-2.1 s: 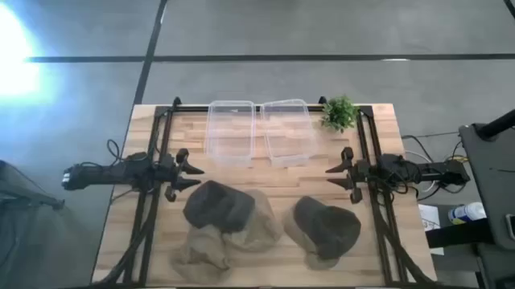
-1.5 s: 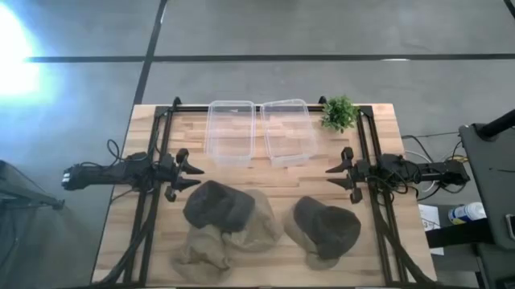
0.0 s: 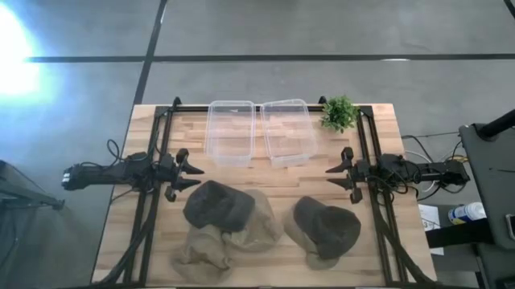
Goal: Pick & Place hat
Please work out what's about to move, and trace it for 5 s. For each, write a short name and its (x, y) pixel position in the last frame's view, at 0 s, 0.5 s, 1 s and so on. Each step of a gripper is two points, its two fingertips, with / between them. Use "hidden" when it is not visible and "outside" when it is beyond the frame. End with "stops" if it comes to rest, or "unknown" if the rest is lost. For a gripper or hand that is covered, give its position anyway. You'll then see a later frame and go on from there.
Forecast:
robot's right gripper: (327, 179)/(325, 173) (327, 179)/(325, 173) (327, 179)/(325, 173) (327, 179)/(325, 173) (327, 179)/(325, 173) (327, 179)/(326, 173) (327, 179)/(325, 173) (339, 164)/(336, 158) (335, 146)/(332, 145) (305, 162)/(305, 162) (298, 185)/(303, 184)

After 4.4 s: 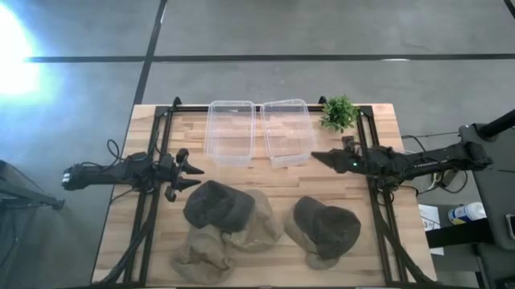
black cap: (328, 226) (328, 226) (328, 226) (328, 226) (328, 226) (328, 227) (326, 229) (321, 216) (297, 149) (287, 106) (283, 127)
robot's left gripper: (204, 174)/(202, 182) (204, 174)/(202, 182) (204, 174)/(202, 182) (200, 169)/(196, 176) (185, 138)/(180, 141) (207, 163)/(205, 164) stops
robot's right gripper: (310, 154)/(310, 154) (298, 181)/(302, 180) (289, 202)/(296, 199) (304, 205)/(311, 201) (319, 215)/(327, 214) (308, 221)/(317, 221) (314, 234)/(321, 232) (316, 231)/(316, 231) (296, 151)/(296, 151) (283, 114)/(283, 114) (284, 139)/(284, 138)

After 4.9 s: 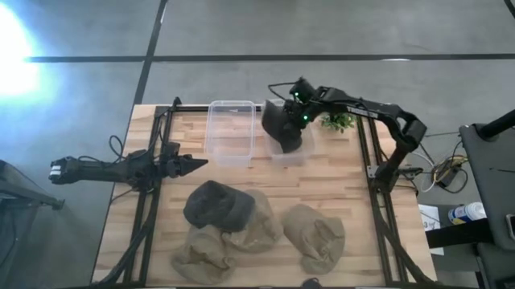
black cap: (282, 126) (284, 129) (286, 133) (287, 135) (288, 136) (288, 136) (288, 136) (288, 136) (289, 136) (292, 140) (291, 142)
dark gray cap: (219, 206) (219, 206) (219, 206) (218, 206) (217, 205) (216, 204) (223, 198) (242, 147) (281, 111) (292, 125) (290, 131)
robot's left gripper: (210, 163)/(208, 164) (209, 160)/(208, 160) (209, 183)/(210, 183) (188, 195)/(189, 198) (189, 202)/(192, 205) (208, 205)/(210, 207) (218, 203)/(219, 205) (223, 192)/(221, 195) (222, 179)/(221, 183) stops
robot's right gripper: (282, 135)/(282, 134) (287, 139)/(289, 136) (286, 156)/(289, 151) (265, 205)/(270, 201) (242, 215)/(247, 213) (231, 200)/(236, 199) (234, 197)/(236, 196) (243, 169)/(243, 169) (302, 112)/(302, 112) (299, 149)/(300, 149) (296, 156)/(299, 155)

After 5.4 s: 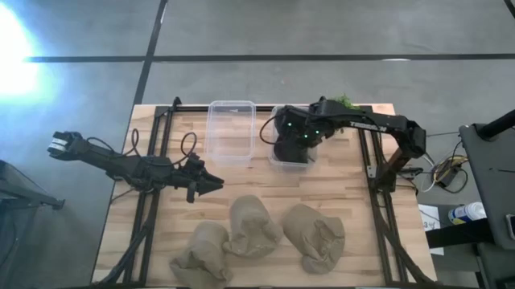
tan cap: (253, 227) (253, 227) (253, 227) (253, 227) (252, 225) (253, 220) (255, 213) (257, 204) (259, 195) (229, 137) (215, 115)
robot's left gripper: (223, 181)/(223, 184) (220, 192)/(220, 196) (225, 199)/(226, 203) (229, 199)/(231, 203) (235, 194)/(237, 198) (237, 189)/(239, 193) (244, 197)/(245, 200) (243, 199)/(243, 200) (239, 189)/(239, 189) (219, 138)/(219, 138) (203, 126)/(203, 126)
robot's right gripper: (297, 151)/(303, 147) (291, 163)/(297, 158) (266, 222)/(271, 215) (258, 229)/(260, 224) (258, 219)/(259, 214) (261, 215)/(262, 210) (262, 211)/(262, 206) (260, 207)/(261, 202) (259, 191)/(260, 186) (283, 146)/(287, 141) (285, 150)/(289, 146)

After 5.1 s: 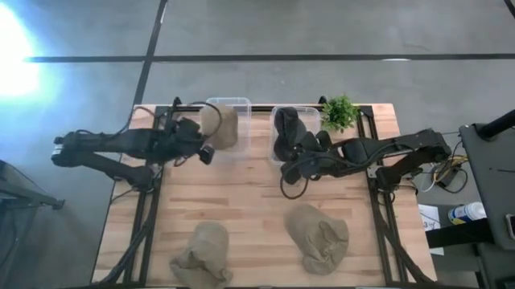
tan cap: (219, 126) (224, 134) stops
tan cap: (202, 257) (202, 257) (202, 257) (202, 257) (202, 257) (201, 256) (202, 250) (206, 238) (210, 225) (209, 196) (209, 142)
robot's left gripper: (206, 133)/(207, 133) (218, 137)/(220, 139) (208, 135)/(212, 142) (192, 204)/(191, 210) (185, 257)/(186, 261) (192, 262)/(196, 264) (191, 249)/(196, 251) (203, 230)/(205, 234) (210, 220)/(212, 223) (210, 215)/(211, 217) (186, 188)/(183, 191)
robot's right gripper: (286, 151)/(290, 148) (293, 179)/(298, 175) (280, 204)/(287, 196) (263, 211)/(268, 203) (242, 219)/(246, 210) (226, 219)/(228, 210) (218, 210)/(222, 203) (221, 215)/(224, 209) (222, 216)/(224, 211) (221, 199)/(221, 199) (223, 149)/(223, 148)

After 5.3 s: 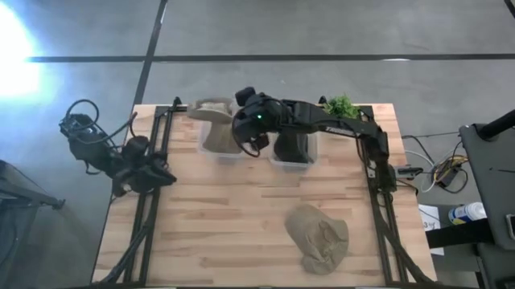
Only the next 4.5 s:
tan cap: (212, 111) (243, 104) (241, 114) (246, 159) (256, 211) (263, 251) (262, 245) (261, 245) (260, 242) (257, 240)
robot's left gripper: (185, 187)/(183, 190) (195, 190)/(194, 193) (192, 173)/(190, 176) (195, 175)/(194, 178) (228, 216)/(228, 219) (252, 228)/(251, 231) (259, 241)/(258, 245) (256, 240)/(256, 240) (243, 222)/(243, 222) (228, 215)/(228, 215)
robot's right gripper: (235, 119)/(235, 119) (267, 113)/(267, 113) (265, 122)/(265, 122) (270, 207)/(270, 207) (278, 236)/(278, 236) (279, 242)/(279, 242) (277, 236)/(277, 236) (275, 227)/(272, 223) (270, 225)/(265, 216) (259, 232)/(257, 224)

